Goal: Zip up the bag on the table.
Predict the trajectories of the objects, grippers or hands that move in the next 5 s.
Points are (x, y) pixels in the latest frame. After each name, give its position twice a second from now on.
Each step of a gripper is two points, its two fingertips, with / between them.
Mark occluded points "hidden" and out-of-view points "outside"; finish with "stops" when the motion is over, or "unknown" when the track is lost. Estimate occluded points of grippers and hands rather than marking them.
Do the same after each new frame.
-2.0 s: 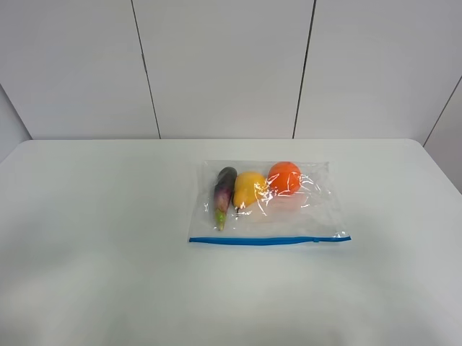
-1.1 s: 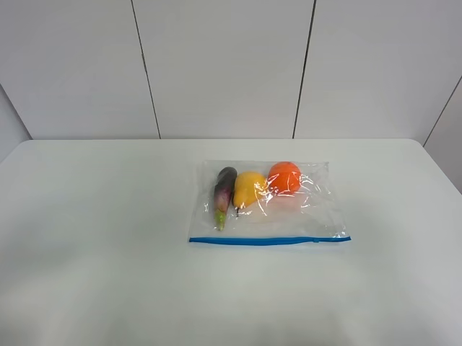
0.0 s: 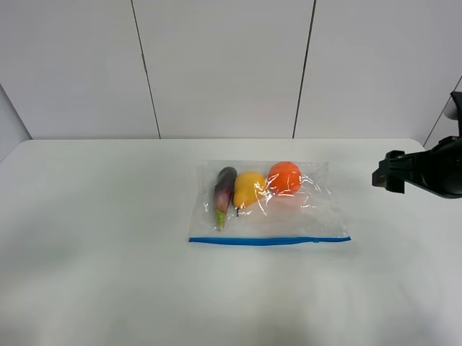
clear zip bag with blue zipper and toy produce: (268, 203) (268, 203) (268, 203) (268, 203) (268, 203) (268, 203) (268, 203) (267, 203) (266, 203) (264, 202) (258, 199)
right gripper: (373, 178)/(390, 187) (349, 208)/(398, 221) (334, 222)/(376, 240) (335, 218)/(368, 243) (331, 222)/(358, 250) (331, 229)/(351, 253) (335, 233)/(349, 250) (336, 236)/(345, 246) (334, 236)/(338, 242) (331, 235)/(332, 238) (324, 228)/(325, 232)

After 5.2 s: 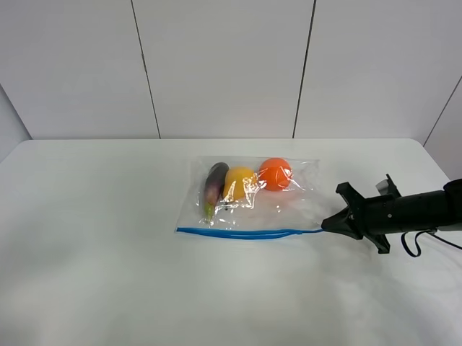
clear zip bag with blue zipper and toy produce: (256, 197) (253, 187) stops
left gripper: outside outside outside outside outside outside (43, 121)/(43, 127) (125, 144)/(124, 149) (157, 161)/(156, 165) (204, 182)/(214, 200) (252, 203)/(272, 236)
right gripper: (321, 225)/(322, 228) (323, 193)/(323, 196) (321, 190)/(322, 194) (320, 191)/(321, 195) (321, 193)/(322, 197) stops

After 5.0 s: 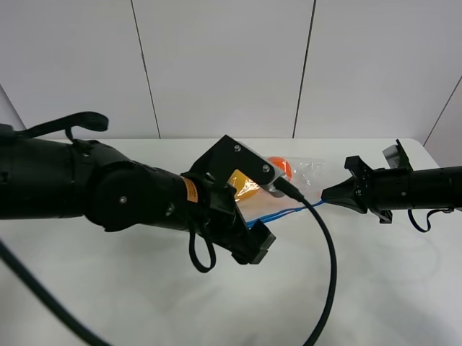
left gripper: (252, 203)/(272, 236) (272, 197)/(293, 226) (291, 191)/(313, 216) (302, 191)/(324, 214) (300, 195)/(322, 219) (296, 192)/(318, 215) (288, 186)/(307, 208) (278, 182)/(296, 202) (276, 181)/(294, 200) (277, 180)/(293, 197) (277, 182)/(289, 194)
right gripper: (321, 195)/(322, 199) (319, 193)/(320, 197) (317, 191)/(318, 195) (316, 189)/(316, 192) (317, 184)/(318, 188) (317, 179)/(318, 183) (311, 178)/(312, 181) (306, 177)/(307, 181) stops

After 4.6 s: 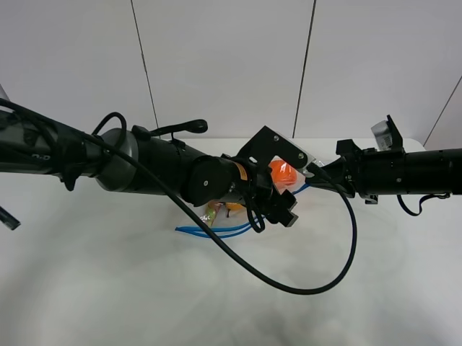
clear zip bag with blue zipper and toy produce: (249, 192) (249, 191) (249, 190) (248, 189) (248, 188) (248, 185) (249, 181) stops
left gripper: (277, 180)/(292, 196) (277, 183)/(288, 194) (278, 185)/(284, 192) (277, 186)/(280, 189) (270, 182)/(272, 185) (253, 177)/(256, 180) (231, 171)/(234, 174) (216, 168)/(219, 170) (204, 164)/(206, 167) (193, 162)/(195, 164) (185, 160)/(187, 162)

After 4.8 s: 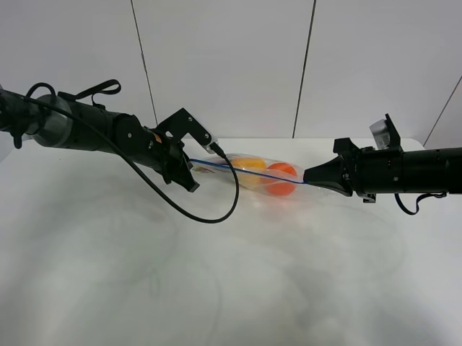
left gripper: (187, 160)/(189, 163) (180, 159)/(182, 162) (173, 157)/(175, 160) (169, 156)/(172, 159) (164, 146)/(175, 160) (156, 141)/(172, 157) (131, 152)/(143, 164) (102, 161)/(111, 168) (81, 156)/(95, 160) (62, 112)/(67, 135) outside

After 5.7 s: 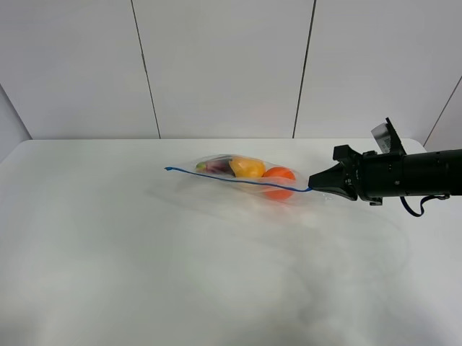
right gripper: (308, 183)/(309, 187) (308, 183)/(309, 187) (308, 184)/(309, 188) (308, 184)/(309, 189) (308, 185)/(309, 189) (307, 183)/(310, 189) (303, 177)/(315, 189) (300, 172)/(319, 189) (298, 174)/(321, 191) (303, 174)/(320, 185) (313, 161)/(314, 165)

